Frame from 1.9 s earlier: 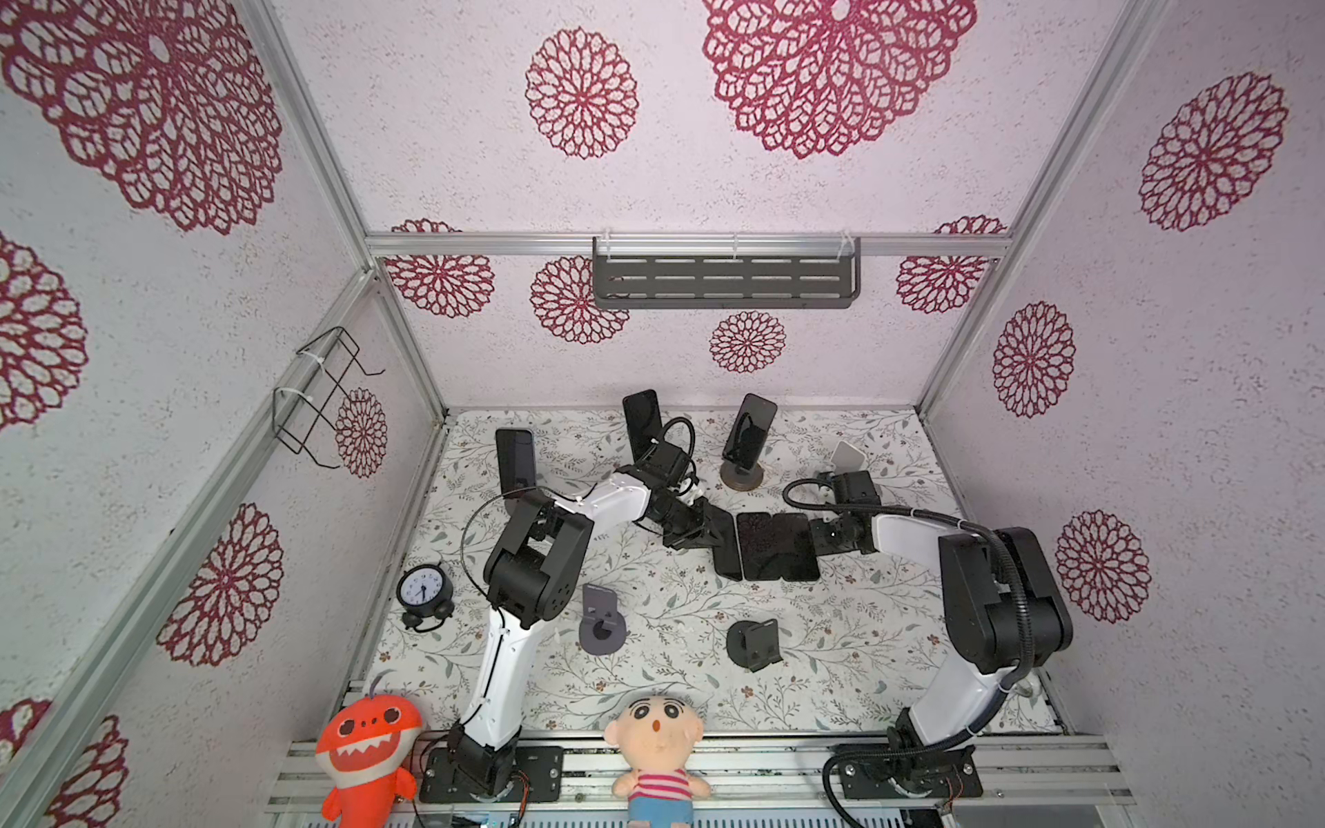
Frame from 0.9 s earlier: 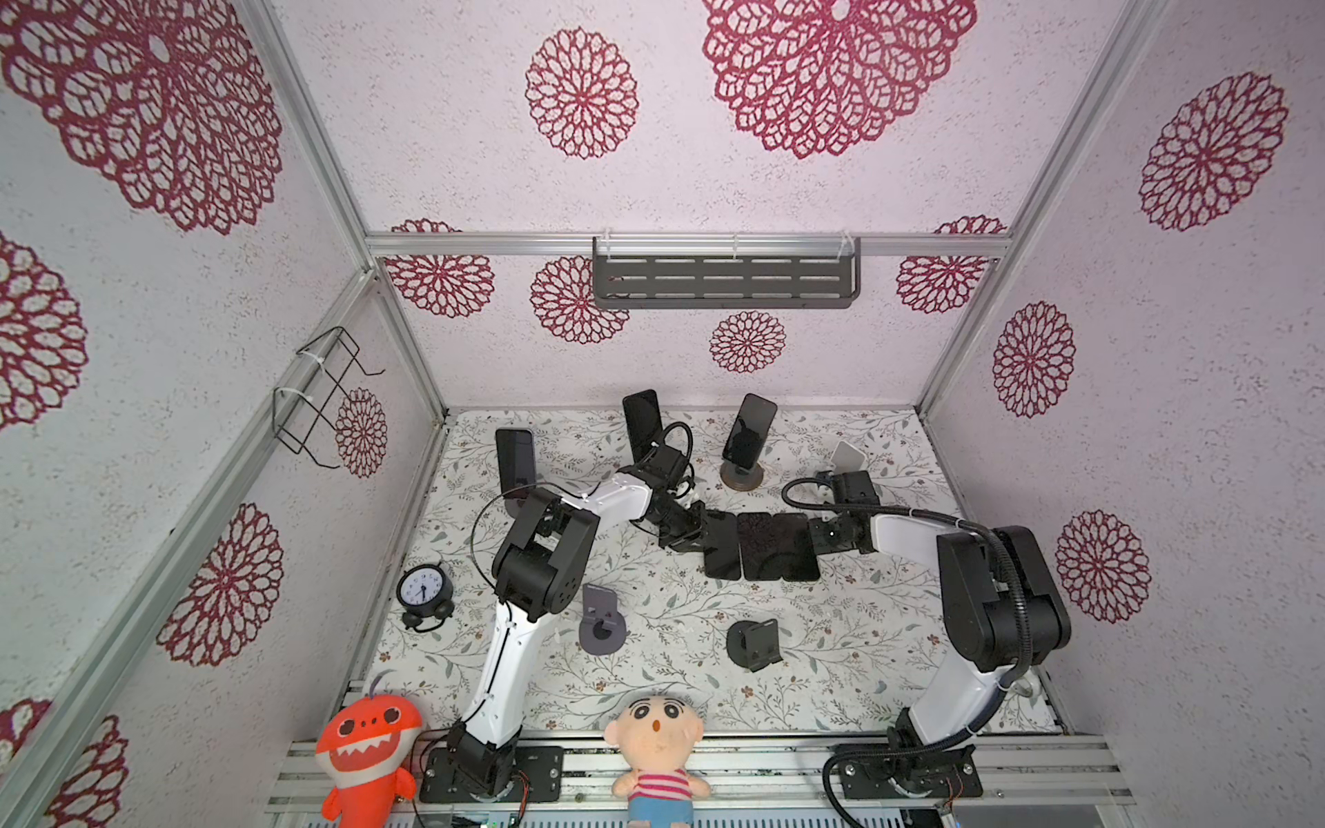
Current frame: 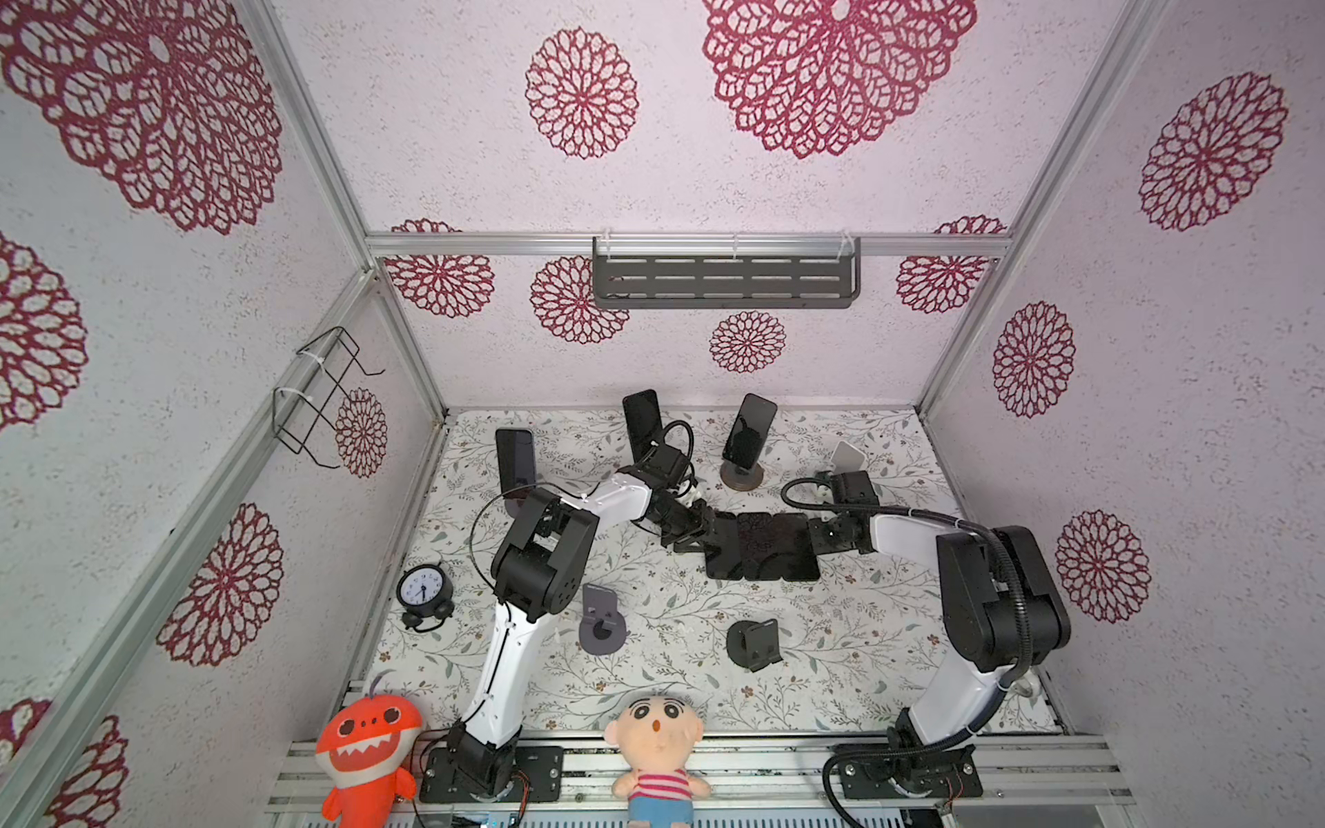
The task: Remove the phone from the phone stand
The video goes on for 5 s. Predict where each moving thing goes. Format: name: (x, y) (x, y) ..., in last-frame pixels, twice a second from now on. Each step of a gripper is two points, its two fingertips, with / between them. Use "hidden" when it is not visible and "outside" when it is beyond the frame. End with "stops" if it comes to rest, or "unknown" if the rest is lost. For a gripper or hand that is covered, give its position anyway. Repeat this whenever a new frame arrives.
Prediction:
robot's left gripper: (708, 550)/(726, 542) (699, 548)/(730, 536) (690, 546)/(721, 537) (669, 510)/(703, 510) (618, 503)/(658, 508) (600, 506)/(647, 513) (603, 511)/(654, 519) (607, 513)/(657, 521) (608, 515)/(657, 522) (617, 508)/(666, 516) (651, 483)/(689, 498)
robot's right gripper: (818, 538)/(819, 538) (818, 538)/(819, 538) (818, 538)/(819, 538) (813, 483)/(832, 481) (799, 428)/(820, 426) (777, 416)/(794, 416) (764, 415)/(778, 415) (766, 412)/(771, 413) (764, 410)/(767, 410) (773, 402)/(776, 402) (773, 434)/(776, 433)

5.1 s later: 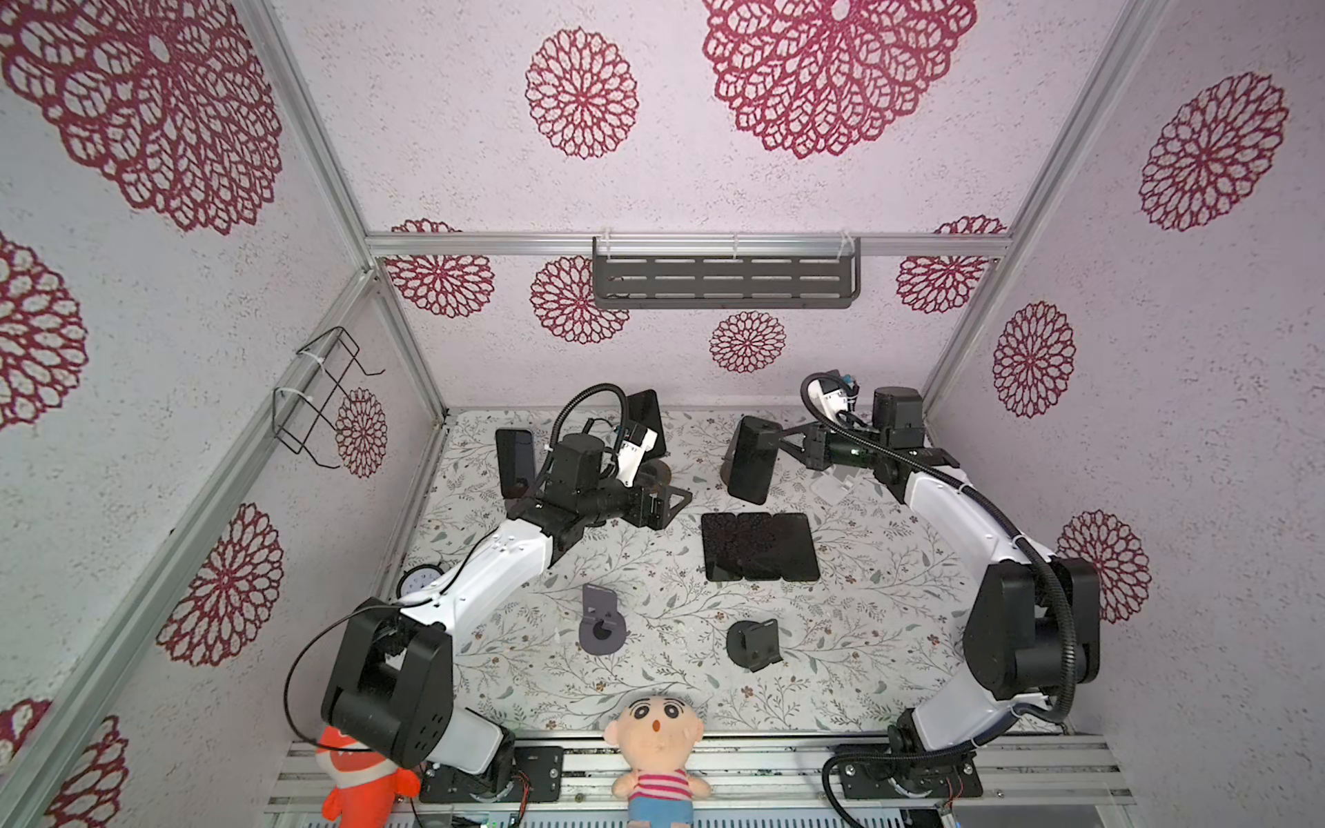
black phone: (754, 460) (747, 480) (726, 492) (723, 489) (721, 490) (712, 497) (691, 508) (679, 521) (679, 535) (684, 545) (689, 546)
robot's left gripper: (656, 482)/(691, 498) (687, 487)/(704, 499) (705, 487)/(715, 497) (710, 497)/(713, 500) (710, 498)/(712, 500) (702, 501)/(704, 503) (682, 503)/(686, 503) (673, 525)/(678, 524) (677, 533)/(682, 532) (679, 546)/(683, 544) (682, 544)/(687, 543)
robot's right gripper: (773, 437)/(775, 436) (765, 459)/(766, 457) (743, 470)/(743, 468) (739, 464)/(739, 462) (737, 466)/(738, 459) (745, 465)/(755, 457) (802, 487)/(816, 485) (834, 540)/(839, 540) (834, 551)/(837, 551) stops

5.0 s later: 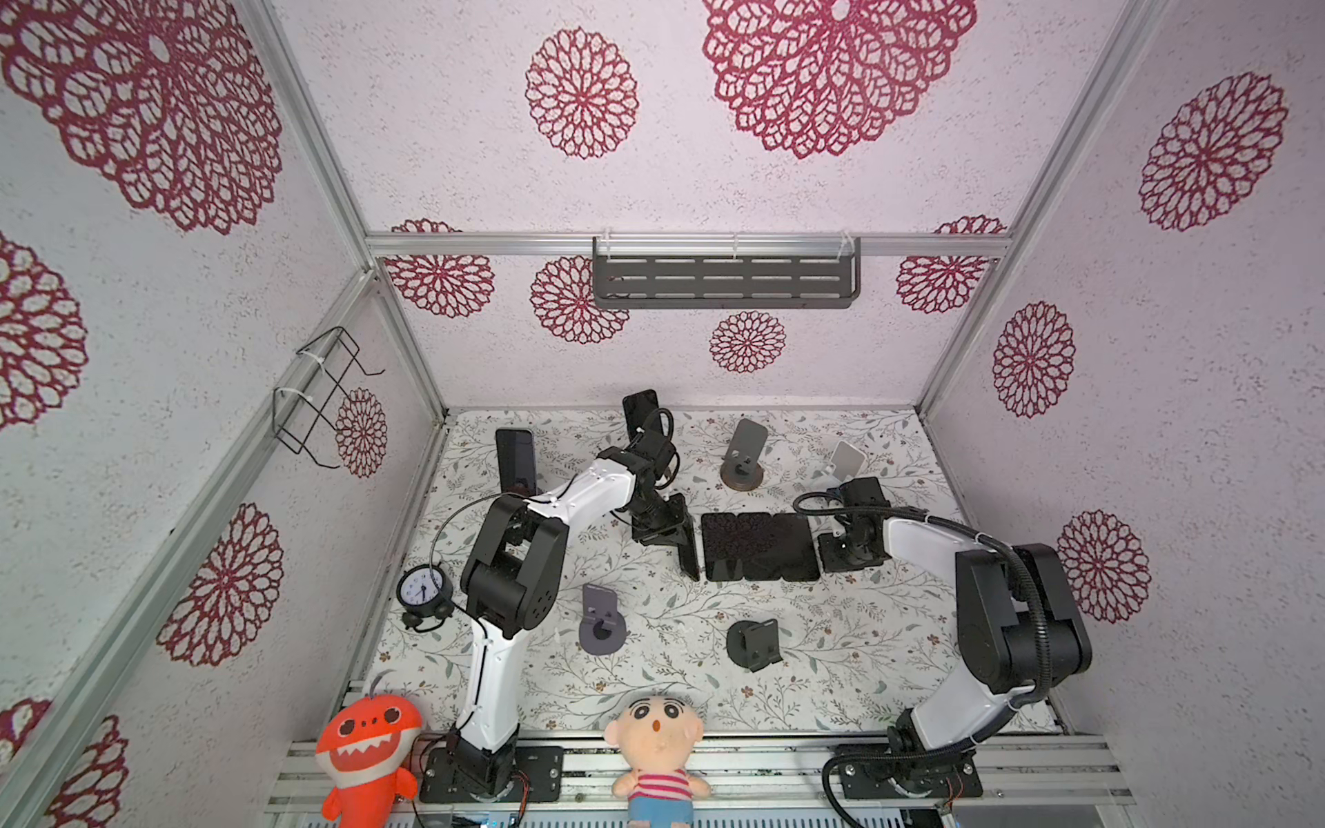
robot's left gripper: (682, 544)/(687, 543) (686, 541)/(690, 540) (688, 542)/(693, 540) (685, 544)/(694, 541) (675, 556)/(690, 551) (667, 558)/(694, 550) (659, 556)/(697, 547) (637, 508)/(686, 500) (613, 458)/(665, 451) (631, 435)/(677, 428) (632, 416)/(677, 406)
robot's right gripper: (831, 561)/(834, 561) (825, 556)/(828, 556) (819, 550)/(821, 550) (817, 549)/(819, 548) (817, 548)/(819, 548) (816, 548)/(820, 548) (814, 548)/(823, 547) (816, 532)/(833, 530) (815, 527)/(846, 525) (819, 536)/(852, 536) (819, 537)/(852, 536)

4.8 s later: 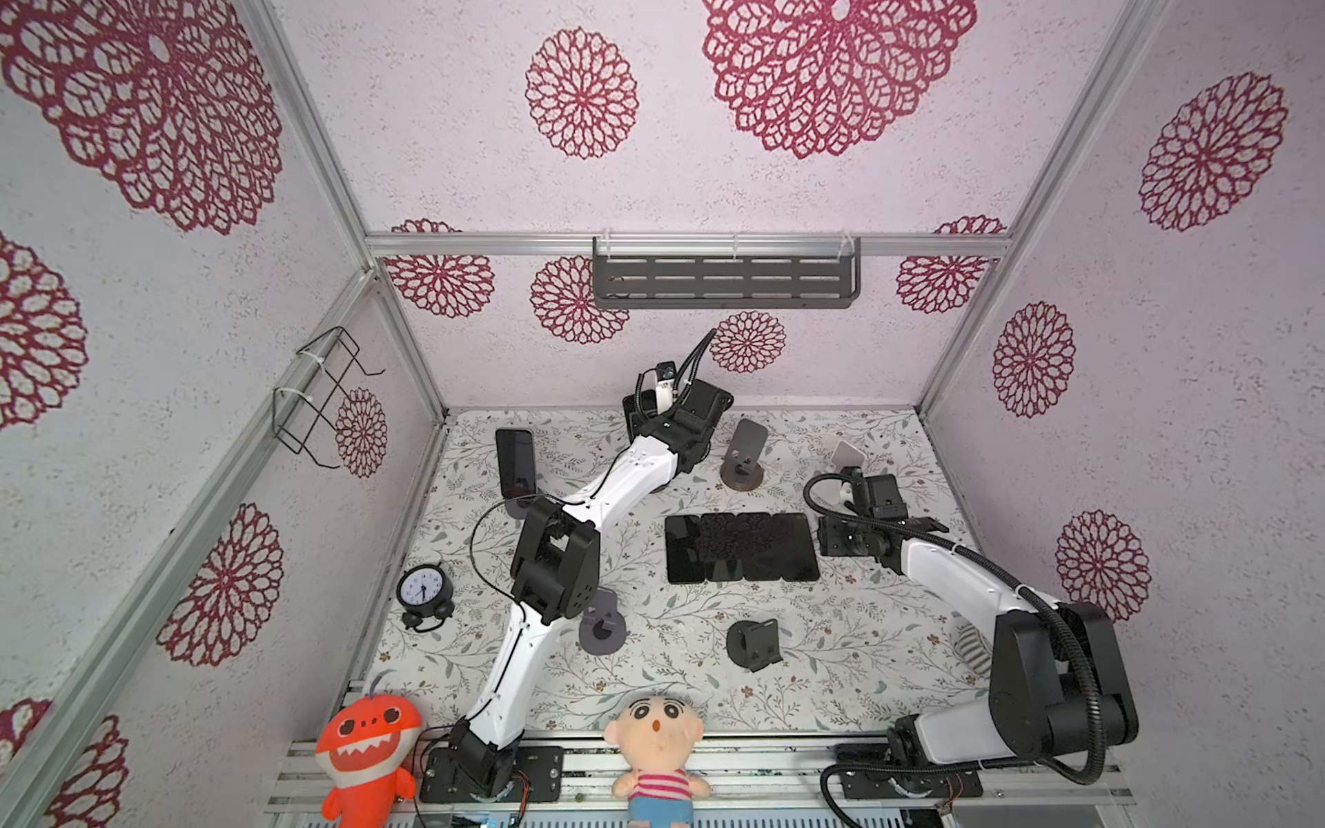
black phone: (644, 424) (644, 424) (644, 424) (644, 424) (644, 424) (644, 422) hidden hidden hidden (685, 474) (690, 474)
robot's left gripper: (635, 419)/(680, 410) (628, 419)/(672, 410) (621, 425)/(664, 414) (619, 426)/(657, 418) (623, 425)/(656, 417) (622, 429)/(656, 422) (618, 431)/(653, 425) (625, 441)/(663, 434) (650, 473)/(688, 466) (668, 490)/(704, 480) (660, 487)/(697, 474)
robot's right gripper: (819, 535)/(852, 535) (820, 538)/(852, 537) (821, 540)/(853, 539) (821, 542)/(853, 541) (821, 542)/(853, 540) (819, 542)/(851, 540) (818, 540)/(850, 538) (805, 536)/(834, 533) (735, 511)/(756, 504) (695, 509)/(713, 505) (690, 503)/(692, 503)

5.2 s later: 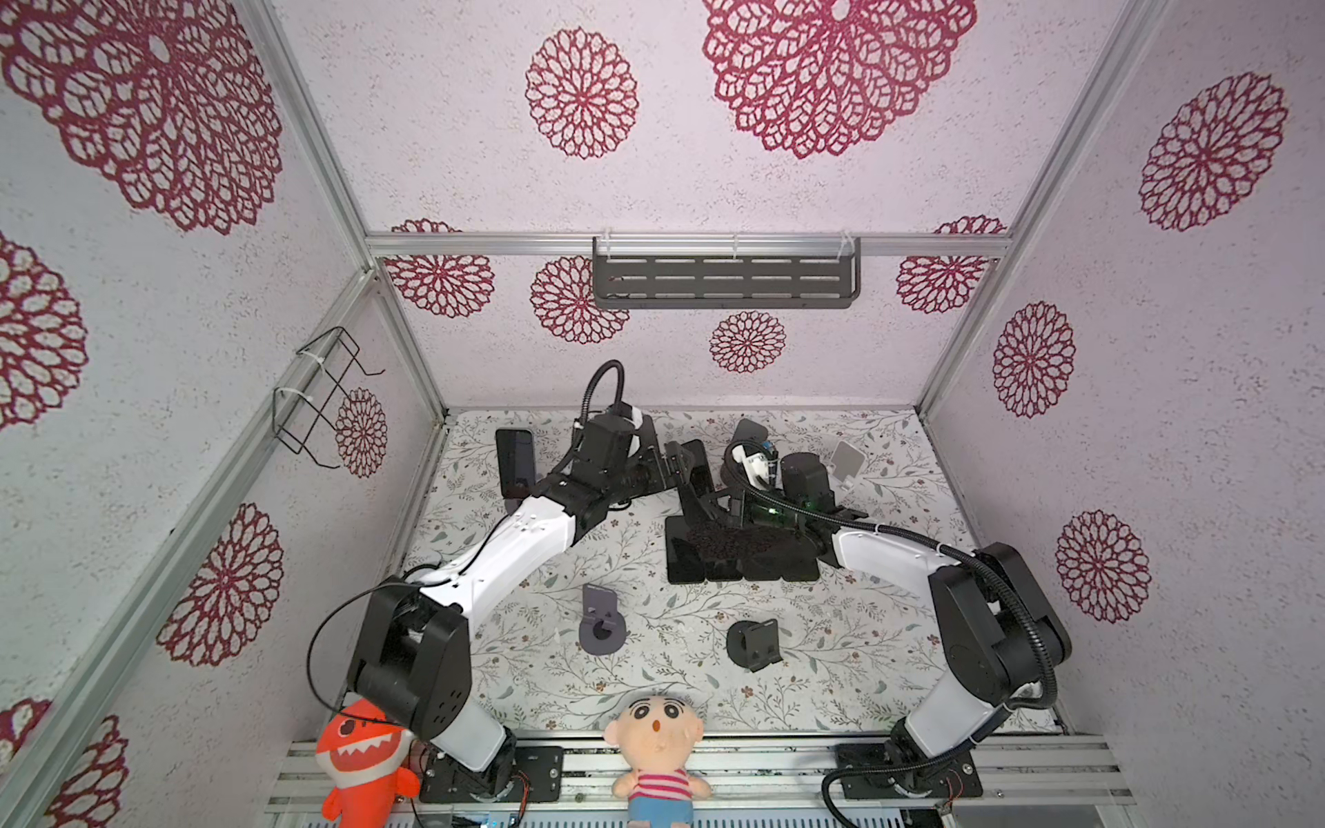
black phone: (694, 474) (700, 464) (694, 462) (694, 470) (669, 474) (633, 484) (641, 511) (644, 528) (644, 537) (647, 543) (653, 546)
robot's left gripper: (648, 472)/(691, 458) (660, 475)/(676, 468) (685, 472)/(691, 469) (686, 473)/(688, 472) (661, 478)/(664, 476) (629, 488)/(633, 487) (639, 513)/(643, 511) (640, 528)/(644, 526) (641, 536)/(646, 534) (644, 541)/(648, 539) (649, 545)/(653, 544)
robot's right gripper: (703, 500)/(705, 499) (710, 485)/(712, 485) (705, 483)/(706, 483) (704, 485)/(709, 485) (758, 489)/(771, 492) (813, 512)/(833, 517) (849, 529)/(851, 530) (830, 548)/(831, 548) stops

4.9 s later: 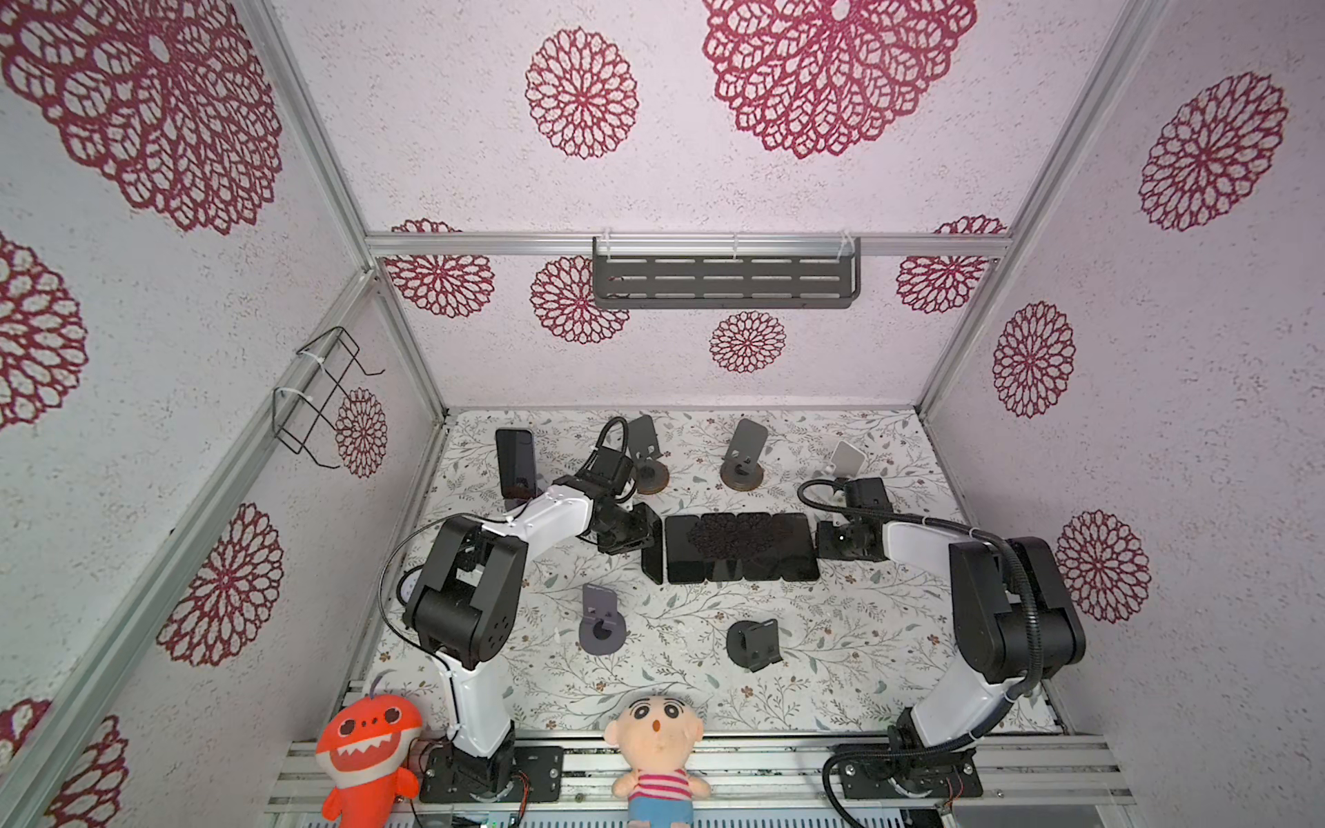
robot's left gripper: (649, 545)/(653, 543) (651, 544)/(655, 543) (645, 555)/(660, 549) (636, 561)/(662, 551) (630, 561)/(666, 549) (624, 559)/(667, 548) (608, 528)/(656, 525) (521, 463)/(576, 465) (486, 461)/(536, 457) (491, 455)/(538, 454) (500, 452)/(535, 451)

